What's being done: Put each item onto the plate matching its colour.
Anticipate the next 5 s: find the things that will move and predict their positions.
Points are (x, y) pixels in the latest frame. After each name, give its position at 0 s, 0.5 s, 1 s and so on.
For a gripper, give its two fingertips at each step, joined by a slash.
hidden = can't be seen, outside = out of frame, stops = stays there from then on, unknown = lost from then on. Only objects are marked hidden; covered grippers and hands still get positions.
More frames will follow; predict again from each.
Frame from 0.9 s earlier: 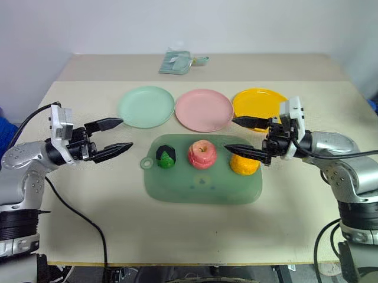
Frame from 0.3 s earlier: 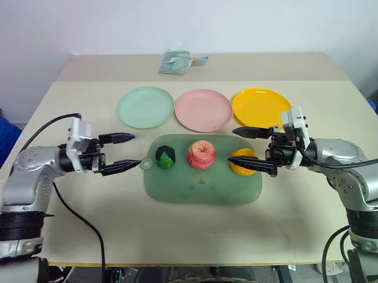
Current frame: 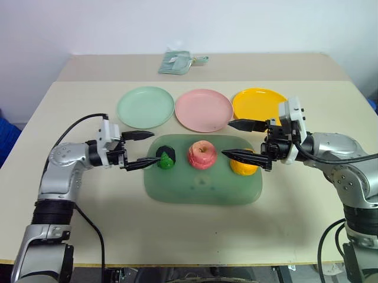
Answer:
green and black sushi toy: (166, 157) (166, 157) (166, 157) (150, 122) (141, 107) (137, 105) (140, 105) stops
pink apple: (202, 154) (202, 154) (202, 154) (202, 154) (202, 154) (197, 154) (200, 151) (203, 149) (202, 139) (195, 114) (190, 111)
left gripper: (155, 134)/(161, 159) (168, 141)/(174, 166) (173, 150)/(175, 162) (152, 114)/(160, 123) (128, 84)/(153, 92) (147, 113)/(157, 136) (144, 130)/(151, 156) (143, 136)/(150, 162) (141, 130)/(150, 155) (135, 119)/(148, 142) (136, 122)/(147, 145)
right gripper: (227, 123)/(221, 152) (223, 116)/(214, 143) (223, 112)/(213, 139) (217, 99)/(203, 124) (212, 90)/(195, 115) (194, 122)/(182, 150) (197, 131)/(189, 156) (199, 134)/(193, 158) (199, 126)/(192, 143) (196, 104)/(186, 111) (214, 91)/(198, 109)

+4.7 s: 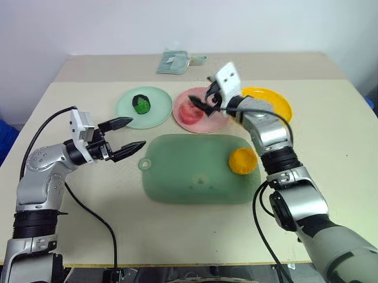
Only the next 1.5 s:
yellow orange fruit: (243, 162) (239, 155) (236, 147) (239, 114)
left gripper: (133, 119)/(146, 141) (138, 123)/(148, 147) (143, 128)/(150, 153) (145, 124)/(152, 151)
right gripper: (207, 78)/(188, 96) (218, 100)/(204, 118) (229, 121)/(220, 141) (243, 105)/(232, 123)

